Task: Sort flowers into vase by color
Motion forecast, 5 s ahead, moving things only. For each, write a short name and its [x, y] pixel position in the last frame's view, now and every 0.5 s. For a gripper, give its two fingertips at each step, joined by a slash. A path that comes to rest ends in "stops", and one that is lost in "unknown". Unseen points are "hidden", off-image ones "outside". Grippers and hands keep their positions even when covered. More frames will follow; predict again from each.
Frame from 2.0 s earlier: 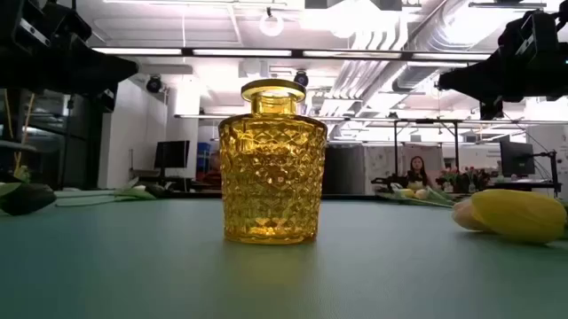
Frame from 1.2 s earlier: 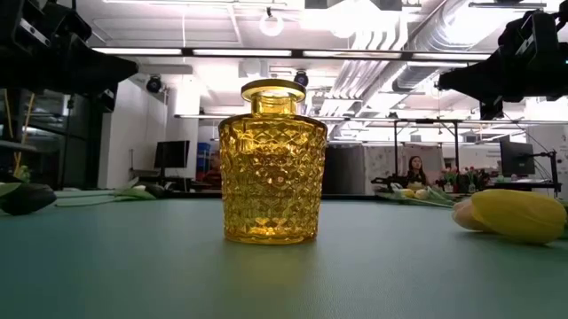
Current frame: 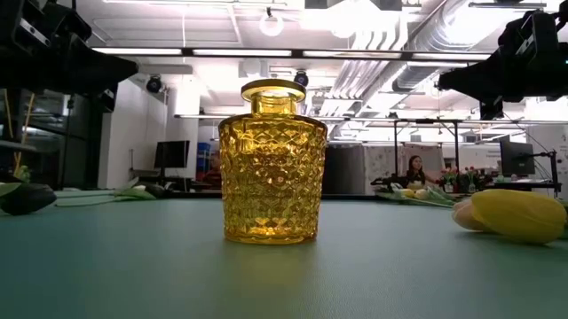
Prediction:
robot's right gripper: [439, 83]/[439, 83] [439, 83]/[439, 83] [439, 83]/[439, 83] [439, 83]/[439, 83] [439, 82]/[439, 82] [439, 82]/[439, 82] [439, 83]/[439, 83] [439, 83]/[439, 83] [439, 83]/[439, 83] [439, 67]/[439, 67] [420, 21]/[420, 22]

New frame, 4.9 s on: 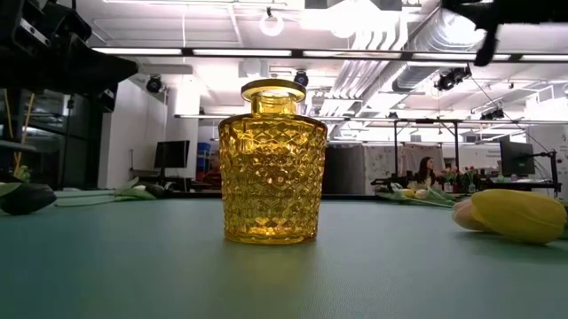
dark purple tulip: [411, 198] [411, 198] [411, 198] [398, 182] [348, 125] [299, 69] [279, 53] [278, 59] [279, 76] [281, 99] [281, 108]
robot's right gripper: [433, 7]/[433, 7] [411, 150]/[421, 151] [393, 190]/[410, 191] [399, 204]/[409, 204] [346, 121]/[346, 121] [281, 34]/[281, 34] [275, 61]/[275, 61] [275, 69]/[275, 69] [276, 76]/[279, 81] [315, 93]/[325, 108] [446, 76]/[443, 114]

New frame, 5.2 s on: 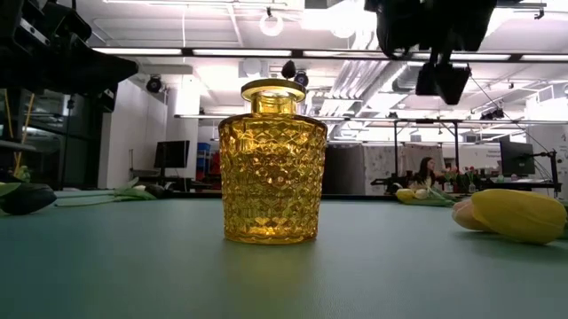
robot's left gripper: [137, 71]/[137, 71] [139, 61]/[139, 61] [159, 18]/[159, 16] [118, 149]/[132, 149] [102, 180]/[119, 184] [99, 194]/[116, 199] [112, 189]/[118, 190] [113, 191]/[118, 192] [102, 189]/[116, 192] [80, 198]/[92, 201] [74, 192]/[86, 194]
robot's right gripper: [467, 57]/[453, 103] [491, 88]/[472, 115] [454, 87]/[444, 114] [418, 100]/[418, 121] [409, 100]/[410, 120] [409, 100]/[409, 120] [406, 100]/[407, 120] [404, 99]/[405, 119] [394, 102]/[396, 120] stops

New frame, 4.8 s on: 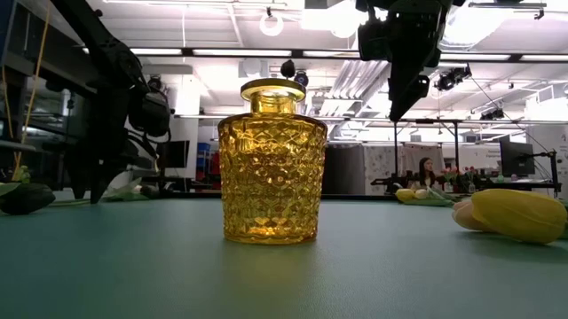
white tulip: [110, 198] [110, 198] [110, 198] [110, 198] [110, 198] [110, 198] [111, 198] [112, 198] [113, 198] [119, 197] [125, 197]
robot's left gripper: [76, 198]/[89, 201] [65, 187]/[77, 189] [61, 199]/[73, 202] [73, 197]/[85, 199] [79, 198]/[92, 200] [96, 189]/[108, 189] [70, 197]/[83, 198] [65, 203]/[79, 205] [71, 204]/[84, 205] [85, 202]/[98, 204] [104, 203]/[116, 204]
robot's right gripper: [393, 101]/[395, 119] [390, 101]/[392, 119] [387, 101]/[390, 118] [386, 101]/[389, 118] [386, 101]/[389, 118] [385, 101]/[388, 118] [378, 99]/[382, 116] stops

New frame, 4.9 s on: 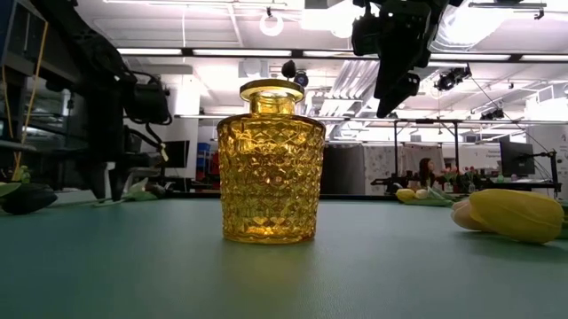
dark purple tulip: [116, 195] [117, 193] [118, 192] [130, 152] [190, 41] [265, 12] [280, 19] [289, 35] [289, 66] [294, 91] [302, 92]
robot's left gripper: [102, 202]/[114, 203] [121, 199]/[133, 199] [131, 201]/[132, 201] [147, 152]/[147, 152] [207, 44]/[207, 44] [272, 12]/[272, 12] [287, 21]/[287, 21] [293, 45]/[293, 45] [297, 72]/[298, 71] [282, 75]/[291, 69] [242, 34]/[250, 18]
robot's right gripper: [379, 99]/[382, 116] [378, 99]/[382, 116] [376, 98]/[381, 116] [367, 94]/[372, 112] [347, 27]/[351, 52] outside/[385, 14] [385, 8]/[392, 30] [385, 8]/[392, 30] [385, 8]/[392, 30] [384, 7]/[391, 29] [401, 14]/[406, 36]

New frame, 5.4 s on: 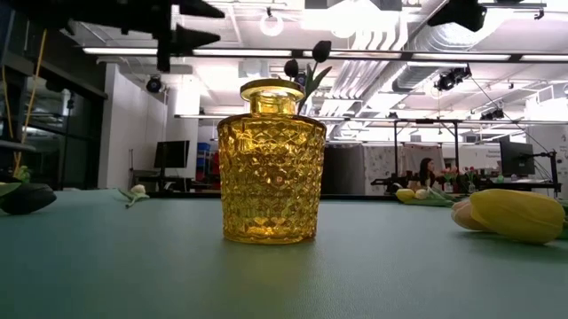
dark purple tulip: [20, 198] [20, 198] [20, 198] [20, 198] [20, 198] [100, 121] [209, 57] [281, 37] [285, 48] [280, 43] [281, 55]
robot's left gripper: [221, 37]/[225, 18] [116, 83]/[119, 66] outside outside outside outside [237, 25]/[237, 25] [287, 51]/[287, 51] [285, 53]/[285, 53] [289, 64]/[289, 64] [283, 70]/[283, 70]
robot's right gripper: outside/[430, 25] outside/[423, 12] outside/[395, 33] outside/[393, 33] outside/[394, 31] outside/[398, 14] outside outside outside stops

